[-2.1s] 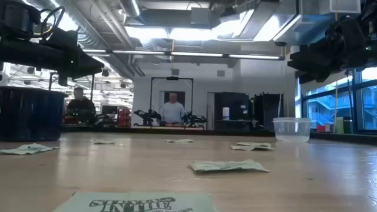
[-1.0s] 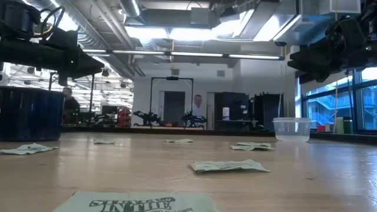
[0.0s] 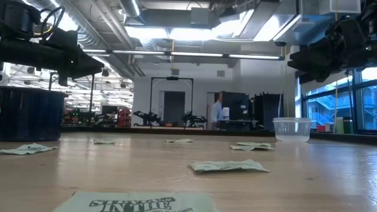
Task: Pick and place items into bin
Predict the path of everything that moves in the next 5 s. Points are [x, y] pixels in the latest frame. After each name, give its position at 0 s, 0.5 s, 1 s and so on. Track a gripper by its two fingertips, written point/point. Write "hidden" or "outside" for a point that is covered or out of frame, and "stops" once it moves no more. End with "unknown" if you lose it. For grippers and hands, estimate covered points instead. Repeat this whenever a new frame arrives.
robot's left gripper: [102, 71]/[104, 67] [102, 71]/[104, 67] [102, 71]/[104, 67] [102, 71]/[104, 67] [102, 71]/[104, 67] [102, 70]/[104, 66] [100, 69]/[102, 66] [96, 70]/[100, 67] stops
robot's right gripper: [290, 57]/[288, 63] [290, 57]/[288, 63] [290, 57]/[288, 63] [290, 55]/[288, 61] [290, 54]/[288, 60] [292, 49]/[287, 59] [286, 24]/[281, 34] [316, 71]/[316, 77] outside outside outside

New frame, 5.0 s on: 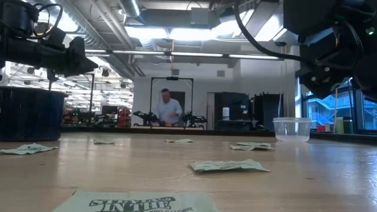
pale sweetener packet: hidden hidden hidden hidden hidden hidden [291, 61] [291, 111] [290, 126] [291, 137] [291, 137]
robot's right gripper: outside outside outside outside outside [311, 67]/[311, 67] [282, 72]/[282, 72] [291, 111]/[291, 111] [286, 121]/[286, 121] [280, 120]/[280, 120] [279, 114]/[281, 113]

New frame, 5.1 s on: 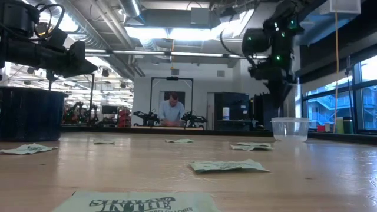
green sweetener packet: [254, 144] [254, 144] [254, 144] [254, 144] [254, 144] [254, 144] [255, 144] [256, 143] [259, 128] [268, 108] [281, 110]
robot's right gripper: [275, 108]/[277, 108] [255, 87]/[255, 88] [264, 113]/[266, 113] [265, 132]/[268, 132] [265, 133]/[269, 132] [264, 134]/[271, 132] [266, 145]/[271, 144] [269, 146]/[271, 145] [270, 144]/[271, 144] [293, 83]/[293, 83] [298, 97]/[298, 97]

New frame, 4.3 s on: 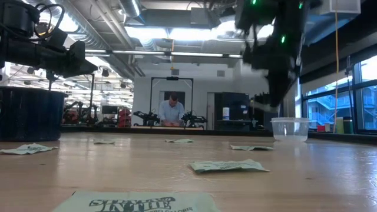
green sweetener packet: [263, 107] [276, 109] [288, 112] [291, 119] [291, 128] [290, 134] stops
green sweetener packet: [252, 148] [252, 148] [252, 148] [252, 148] [252, 148] [252, 148] [252, 148] [252, 148] [250, 148] [244, 147] [246, 139]
robot's right gripper: [275, 107]/[275, 107] [305, 86]/[305, 86] [299, 108]/[299, 108] [301, 121]/[302, 121] [300, 122]/[302, 121] [290, 114]/[295, 112] [255, 98]/[259, 101] [260, 97]/[258, 101] [262, 122]/[258, 125] [260, 155]/[255, 154] [260, 154]/[258, 154]

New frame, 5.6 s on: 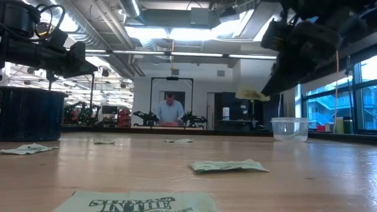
green sweetener packet: [252, 95] [274, 96] [281, 105] [284, 116] [288, 126] [293, 132] [296, 135] [296, 135] [296, 135] hidden hidden
robot's right gripper: [262, 96]/[261, 97] [289, 97]/[289, 97] [293, 105]/[294, 105] [293, 114]/[294, 114] [297, 125]/[298, 124] [295, 125]/[299, 123] [269, 102]/[273, 102] [242, 67]/[236, 72] [252, 104]/[236, 106] [250, 138]/[229, 137] [245, 168]/[230, 164]

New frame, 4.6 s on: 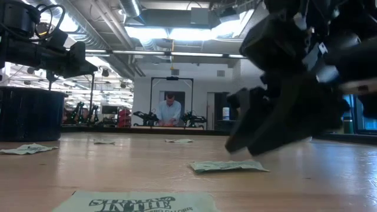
green sweetener packet: [229, 167] [223, 167] [218, 167] [234, 139] [255, 78] [287, 80] [301, 110] [302, 121] [298, 127] stops
robot's right gripper: [249, 151]/[228, 149] [243, 168]/[231, 165] [242, 172]/[239, 171] [239, 130]/[239, 130] [248, 54]/[248, 54] [285, 65]/[285, 65] [297, 101]/[297, 101] [298, 108]/[298, 108] [291, 103]/[295, 102] [255, 54]/[256, 58] [252, 75]/[252, 77]

